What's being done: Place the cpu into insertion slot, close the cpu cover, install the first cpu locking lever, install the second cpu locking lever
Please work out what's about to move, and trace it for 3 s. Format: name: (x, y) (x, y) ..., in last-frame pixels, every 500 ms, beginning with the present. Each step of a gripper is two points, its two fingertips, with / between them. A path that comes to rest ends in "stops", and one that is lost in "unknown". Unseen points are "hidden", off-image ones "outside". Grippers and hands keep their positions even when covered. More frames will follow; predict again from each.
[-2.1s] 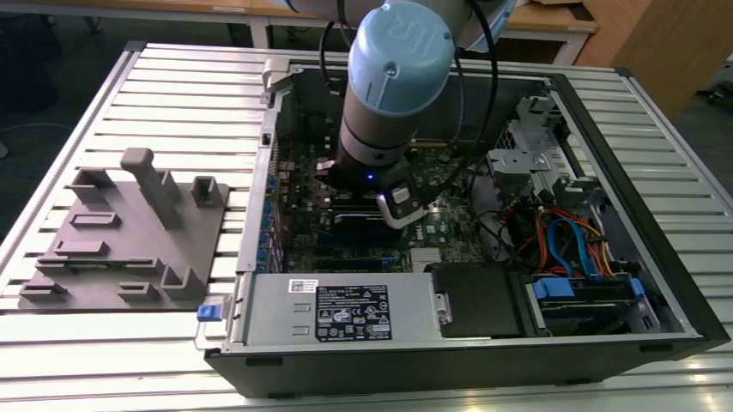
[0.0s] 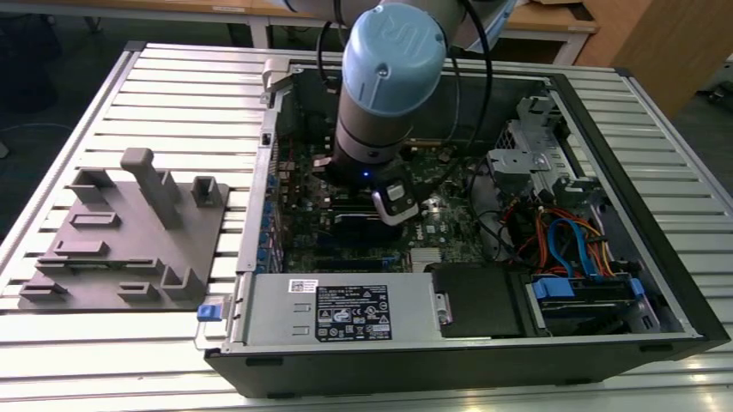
gripper: (353, 196)/(353, 196) (352, 195)/(352, 195) (352, 191)/(352, 191) (352, 186)/(352, 186) (353, 180)/(353, 180) stops

